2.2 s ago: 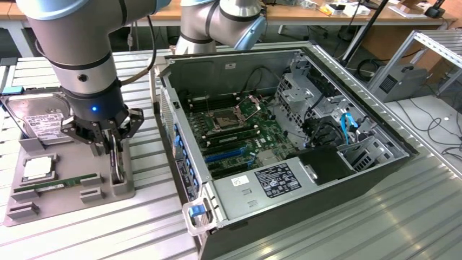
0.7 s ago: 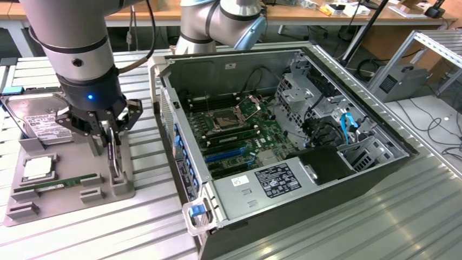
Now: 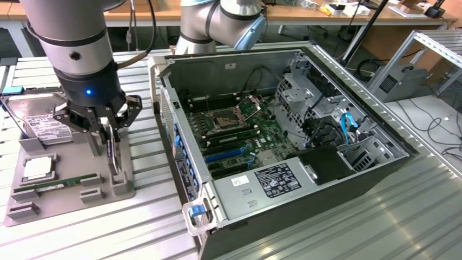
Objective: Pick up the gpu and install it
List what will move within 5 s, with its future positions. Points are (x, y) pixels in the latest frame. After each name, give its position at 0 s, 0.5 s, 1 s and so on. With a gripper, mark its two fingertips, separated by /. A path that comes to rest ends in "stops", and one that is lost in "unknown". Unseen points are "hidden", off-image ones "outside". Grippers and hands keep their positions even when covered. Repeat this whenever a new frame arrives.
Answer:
graphics card: (113, 149) (113, 147) (112, 145) (112, 144) (111, 143) (111, 142) (111, 141) (111, 140) (110, 138) stops
gripper: (116, 139)/(106, 140) (116, 137)/(106, 139) (115, 135)/(105, 137) (115, 134)/(105, 136) (114, 133)/(104, 134) (114, 131)/(104, 132) (114, 130)/(103, 131) (113, 129)/(103, 130) (113, 128)/(103, 129) stops

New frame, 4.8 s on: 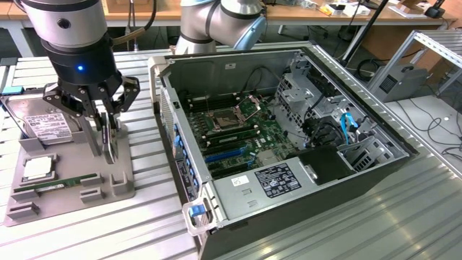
graphics card: (110, 136) (109, 135) (109, 134) (109, 133) (108, 131) (108, 130) (107, 129) (107, 127) (107, 126) stops
gripper: (112, 125)/(102, 127) (112, 124)/(101, 125) (111, 122)/(101, 124) (111, 122)/(101, 123) (111, 120)/(100, 122) (111, 119)/(100, 120) (110, 117)/(99, 119) (110, 116)/(99, 117) (109, 115)/(98, 116) stops

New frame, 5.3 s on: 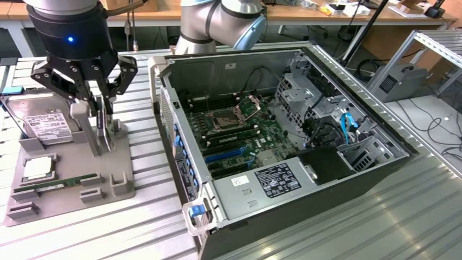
graphics card: (105, 122) (105, 120) (104, 118) (104, 116) (103, 115) (103, 113) (103, 111) (102, 109) (101, 107) (100, 104) (100, 102)
gripper: (108, 110)/(97, 112) (108, 109)/(96, 110) (107, 106)/(96, 107) (106, 104)/(95, 105) (106, 103)/(94, 104) (106, 101)/(94, 102) (105, 99)/(93, 100) (105, 97)/(93, 99) (104, 95)/(92, 97) (103, 92)/(91, 93) (102, 89)/(90, 90)

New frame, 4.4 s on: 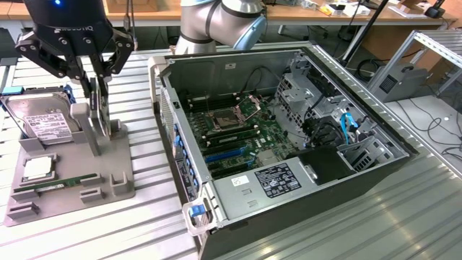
graphics card: (100, 105) (100, 103) (99, 100) (99, 98) (98, 96) (97, 94) (97, 92) (96, 90) (95, 88) (94, 85) (93, 83)
gripper: (103, 92)/(91, 93) (102, 89)/(90, 91) (102, 87)/(89, 88) (101, 85)/(89, 86) (101, 83)/(88, 84) (100, 80)/(87, 81) (99, 79)/(87, 80) (99, 76)/(86, 77) (98, 74)/(85, 75) (97, 71)/(84, 72) (96, 68)/(83, 68)

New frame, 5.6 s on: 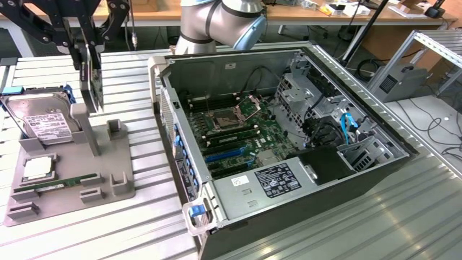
graphics card: (92, 79) (96, 79) (100, 78) (104, 77) (107, 77) (113, 76) (118, 75) (124, 74) (129, 74) (135, 73) (140, 72)
gripper: (95, 64)/(82, 65) (95, 64)/(82, 64) (98, 63)/(84, 64) (104, 63)/(90, 64) (109, 62)/(96, 63) (116, 62)/(104, 63) (122, 61)/(110, 62) (129, 61)/(116, 62) (134, 61)/(122, 61) (138, 60)/(126, 61) (142, 60)/(130, 61)

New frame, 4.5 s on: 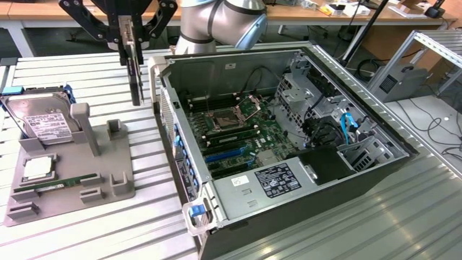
graphics card: (135, 73) (140, 72) (144, 72) (148, 71) (153, 70) (157, 69) (164, 69) (167, 68) (170, 68) (176, 67) (181, 67)
gripper: (138, 60)/(126, 61) (142, 60)/(130, 61) (145, 60)/(134, 60) (150, 59)/(138, 60) (154, 59)/(143, 60) (158, 59)/(147, 59) (165, 58)/(154, 59) (168, 58)/(157, 58) (173, 57)/(162, 58) (177, 57)/(167, 58) (183, 57)/(173, 57)

